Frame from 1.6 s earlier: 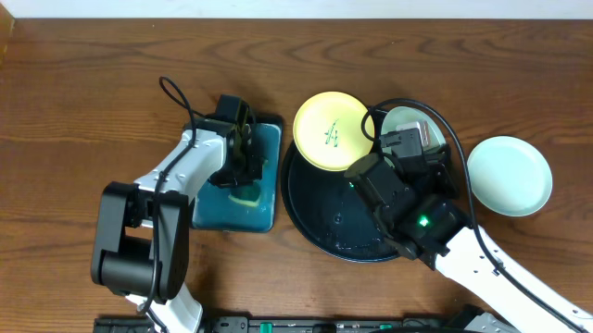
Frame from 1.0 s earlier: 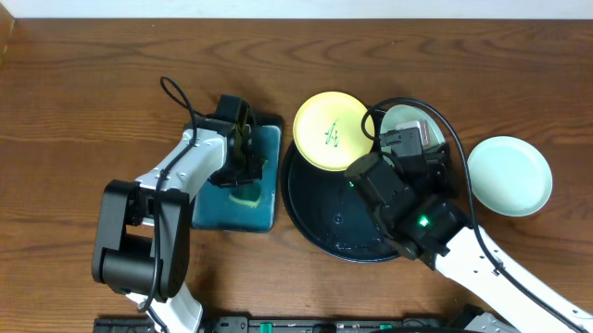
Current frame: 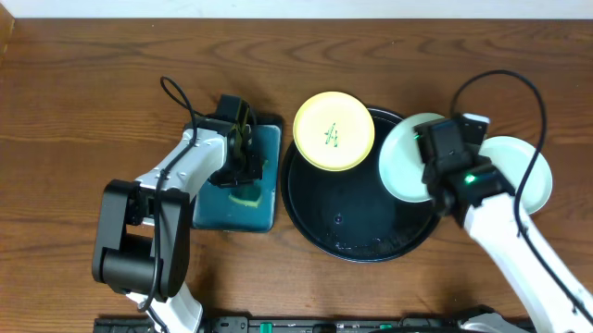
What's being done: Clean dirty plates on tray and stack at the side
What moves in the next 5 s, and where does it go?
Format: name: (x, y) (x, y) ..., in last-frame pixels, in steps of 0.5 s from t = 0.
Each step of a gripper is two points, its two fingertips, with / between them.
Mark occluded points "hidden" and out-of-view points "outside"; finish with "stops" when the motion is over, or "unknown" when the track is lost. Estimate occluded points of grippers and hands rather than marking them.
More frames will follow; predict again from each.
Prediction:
yellow plate: (334, 131) (334, 131) (334, 131) (334, 131) (334, 131) (334, 131) (334, 131) (333, 132) (334, 149) (342, 180) (342, 179)
mint green plate: (420, 157) (451, 161) (481, 165) (503, 172) (510, 176) stops
robot's right gripper: (463, 163)/(463, 163) (484, 185)/(484, 185) (518, 195)/(520, 199) (514, 189)/(524, 205) (476, 166)/(489, 180) (403, 145)/(419, 149) (372, 119)/(388, 119) (361, 131)/(370, 131) (372, 151)/(372, 151) (381, 181)/(382, 181) (378, 174)/(378, 174)

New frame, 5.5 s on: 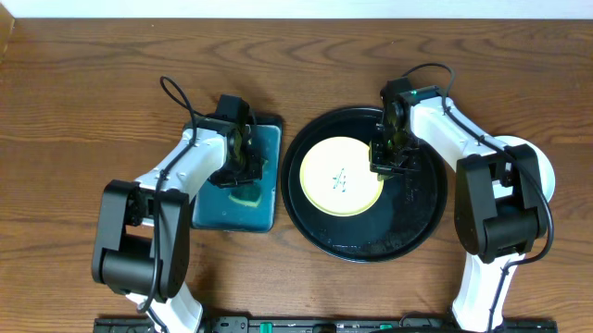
green and yellow sponge: (246, 182) (246, 156) (246, 153) (246, 148) (240, 140) (241, 138) (242, 138) (242, 138) (242, 138) (242, 136) (242, 133)
robot's left gripper: (246, 181)/(249, 181) (243, 156)/(246, 156) (243, 153)/(245, 153) (244, 152)/(246, 152) (234, 140)/(236, 139) (238, 139)/(240, 138) (238, 139)/(240, 138) (238, 139)/(240, 138) (238, 139)/(240, 138) (239, 139)/(240, 138) (237, 134)/(239, 133)

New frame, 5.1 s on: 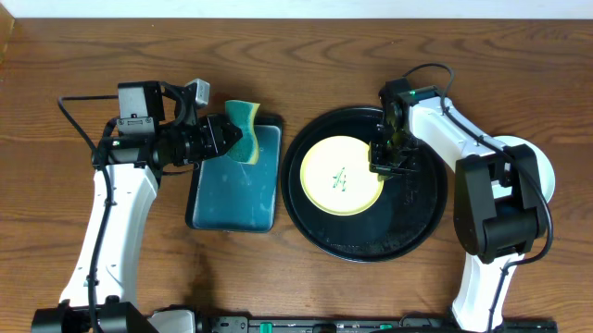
green and yellow sponge: (242, 132) (242, 132) (242, 132) (240, 132) (237, 138) (239, 160) (231, 167) (243, 171) (298, 153) (324, 160) (340, 173)
robot's left gripper: (237, 133)/(239, 133) (237, 133)/(239, 133) (237, 133)/(239, 133) (235, 133)/(237, 133) (230, 138)/(232, 137) (234, 165)/(236, 164) (227, 167)/(229, 166) (235, 168)/(237, 167) (292, 147)/(294, 147) (343, 175)/(345, 176) (346, 180)/(348, 181)

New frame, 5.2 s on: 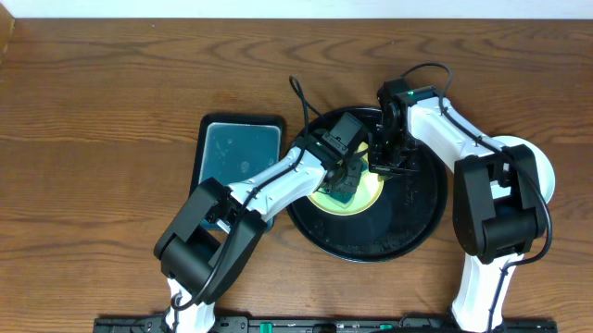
green and yellow sponge: (347, 179) (336, 171) (343, 165) (351, 179) (347, 179) (327, 173) (322, 174) (323, 172) (325, 170) (318, 166) (293, 158)
robot's left gripper: (342, 179)/(344, 180) (326, 175)/(328, 175) (342, 165)/(344, 166) (352, 182)/(354, 182) (348, 182)/(350, 182) (320, 171)/(322, 171) (319, 178)/(321, 178) (335, 178)/(337, 178) (329, 170)/(331, 170) (314, 175)/(316, 175) (292, 153)/(295, 154)

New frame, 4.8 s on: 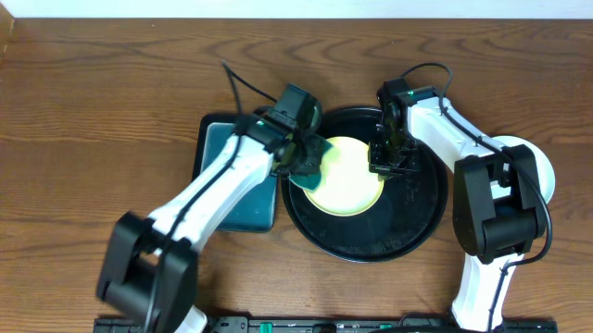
green and yellow sponge: (310, 164) (267, 151) (243, 153) (239, 164) (241, 174) stops
robot's left gripper: (307, 161)/(309, 161) (261, 148)/(263, 147) (235, 152)/(238, 152) (236, 160)/(238, 160) (240, 173)/(242, 173) (241, 175)/(243, 175) (241, 175)/(243, 175) (237, 175)/(267, 173) (236, 174)/(270, 172) (219, 166)/(255, 162) (212, 159)/(250, 155)

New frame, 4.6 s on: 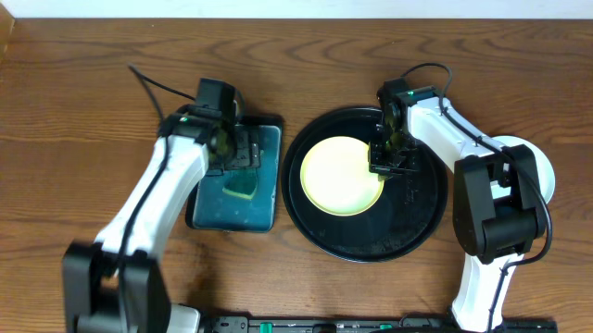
yellow plate: (342, 176) (342, 176) (345, 171) (351, 163) (382, 142) (395, 139) (399, 134) (401, 127) (406, 123) (413, 120) (413, 119)
robot's right gripper: (382, 178)/(382, 178) (380, 173)/(381, 173) (381, 173)/(381, 173) (387, 168)/(387, 168) (429, 138)/(429, 138) (436, 134)/(436, 134) (430, 132)/(430, 132) (425, 118)/(425, 118) (430, 107)/(430, 107) stops

